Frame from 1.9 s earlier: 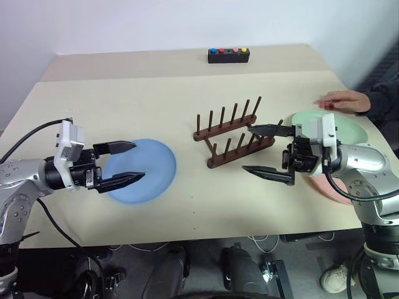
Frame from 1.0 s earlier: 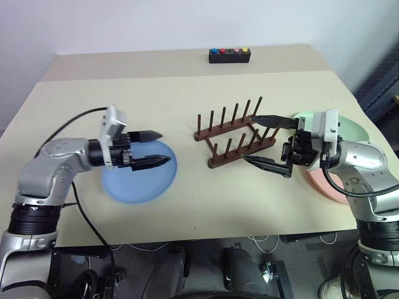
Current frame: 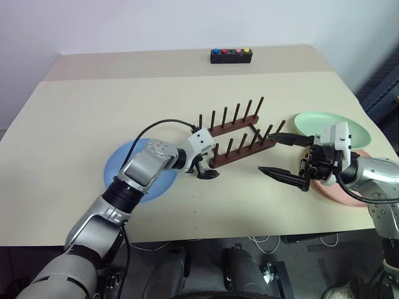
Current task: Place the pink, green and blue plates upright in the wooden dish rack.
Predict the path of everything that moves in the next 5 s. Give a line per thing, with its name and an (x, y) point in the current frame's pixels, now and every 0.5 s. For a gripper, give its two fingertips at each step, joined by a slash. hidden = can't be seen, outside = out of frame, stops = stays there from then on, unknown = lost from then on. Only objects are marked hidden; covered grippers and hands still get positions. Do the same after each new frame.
wooden dish rack: (236, 135) (234, 133) (235, 136) (238, 142) (238, 143) (238, 143) (238, 136) (238, 125) (238, 113) stops
left gripper: (208, 154)/(220, 174) (212, 158)/(217, 164) (208, 154)/(213, 165) (205, 145)/(210, 167) (200, 137)/(204, 161) (204, 154)/(207, 160) (206, 155)/(210, 158) (205, 142)/(208, 145) (203, 128)/(206, 131) (198, 133)/(206, 144) (192, 134)/(197, 161)
right gripper: (266, 136)/(257, 168) (269, 134)/(259, 166) (269, 133)/(258, 164) (267, 132)/(256, 163) (264, 130)/(254, 162) (262, 155)/(258, 164) (260, 158)/(257, 160) (257, 144)/(254, 147) (254, 130)/(251, 134) (255, 127)/(248, 140) (298, 148)/(286, 170)

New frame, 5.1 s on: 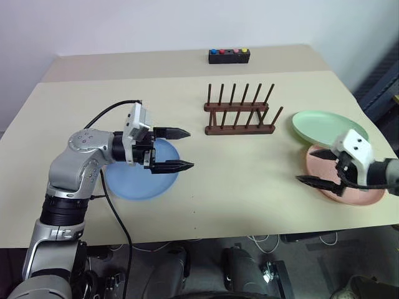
pink plate: (344, 176) (347, 177) (353, 179) (338, 107) (316, 45) (289, 63) (284, 73) (271, 88) stops
green plate: (330, 130) (330, 130) (329, 131) (329, 131) (329, 131) (329, 131) (327, 130) (323, 128) (323, 128) (324, 127) (341, 102)
left gripper: (191, 135)/(195, 164) (188, 139)/(190, 171) (187, 137)/(190, 167) (189, 130)/(193, 159) (185, 121)/(192, 151) (179, 118)/(187, 149) (178, 118)/(187, 149) (180, 120)/(188, 151) (183, 124)/(190, 155) (187, 129)/(195, 160) (187, 128)/(195, 159)
right gripper: (309, 153)/(295, 178) (335, 179)/(322, 197) (350, 186)/(344, 193) (359, 109)/(355, 111) (347, 32)/(343, 34) (309, 54)/(306, 56) (302, 61)/(298, 63) (296, 86)/(289, 90) (308, 114)/(294, 126) (314, 131)/(300, 142) (329, 106)/(323, 109)

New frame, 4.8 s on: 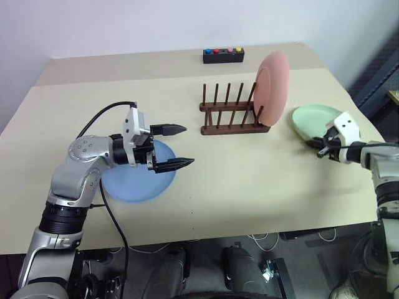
pink plate: (270, 88) (270, 88) (272, 88) (272, 88) (272, 88) (272, 88) (272, 88) (272, 88) (275, 88) (279, 90) (282, 91)
green plate: (325, 126) (365, 66) (308, 22) (277, 37) (257, 62) (261, 47) (256, 58) (250, 75) (244, 89) stops
left gripper: (187, 129)/(195, 160) (186, 127)/(195, 158) (185, 123)/(194, 153) (185, 124)/(193, 154) (184, 125)/(193, 155) (184, 125)/(193, 155) (184, 127)/(193, 156) (184, 129)/(192, 158) (184, 130)/(192, 159) (146, 135)/(159, 157) (108, 139)/(126, 155)
right gripper: (311, 138)/(305, 142) (357, 58)/(350, 59) (333, 10)/(328, 10) (297, 24)/(292, 24) (266, 47)/(262, 49) (273, 27)/(270, 28) (266, 37)/(262, 38) (255, 54)/(250, 56) (246, 68)/(241, 69) (238, 83)/(234, 97) (229, 97)/(228, 125)

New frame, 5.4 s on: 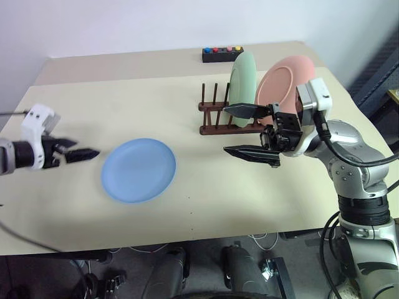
blue plate: (138, 171) (145, 169) (150, 163) (154, 131) (159, 99) (167, 68) (185, 24) (203, 29) (215, 59) (217, 70) (217, 77)
left gripper: (78, 143)/(100, 153) (98, 163)/(109, 167) (123, 161)/(121, 163) (123, 137)/(123, 139) (123, 113)/(125, 115) (116, 100)/(120, 101) (102, 106)/(111, 104) (109, 110)/(130, 124) (110, 108)/(131, 134) stops
right gripper: (223, 109)/(223, 148) (220, 110)/(219, 146) (221, 110)/(217, 145) (201, 113)/(201, 139) (181, 115)/(185, 134) (174, 106)/(175, 113) (183, 60)/(174, 65) (206, 36)/(196, 37) (215, 52)/(211, 53) (217, 64)/(213, 65) (222, 60)/(213, 61)

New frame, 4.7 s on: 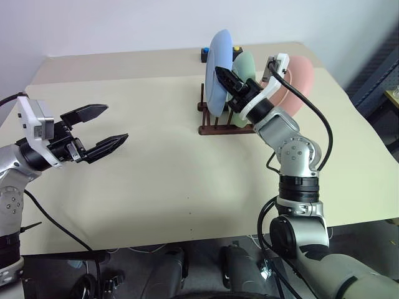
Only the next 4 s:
pink plate: (283, 92) (283, 92) (283, 92) (283, 92) (283, 92) (280, 91) (273, 89) (272, 89) (276, 90)
blue plate: (219, 73) (216, 80) (214, 87) (213, 90) (213, 90) (213, 90) (213, 90) (215, 90) (219, 91)
left gripper: (108, 107)/(129, 135) (110, 107)/(131, 135) (112, 108)/(132, 135) (123, 108)/(142, 134) (132, 109)/(151, 135) (135, 110)/(152, 137) (135, 111)/(152, 138) (132, 114)/(149, 139) (138, 147)/(149, 178)
right gripper: (219, 67)/(215, 67) (223, 55)/(212, 56) (228, 43)/(209, 45) (298, 25)/(285, 27) (332, 47)/(326, 48) (319, 59)/(311, 61) (315, 41)/(304, 42) (265, 82)/(256, 104) (233, 126)/(233, 159)

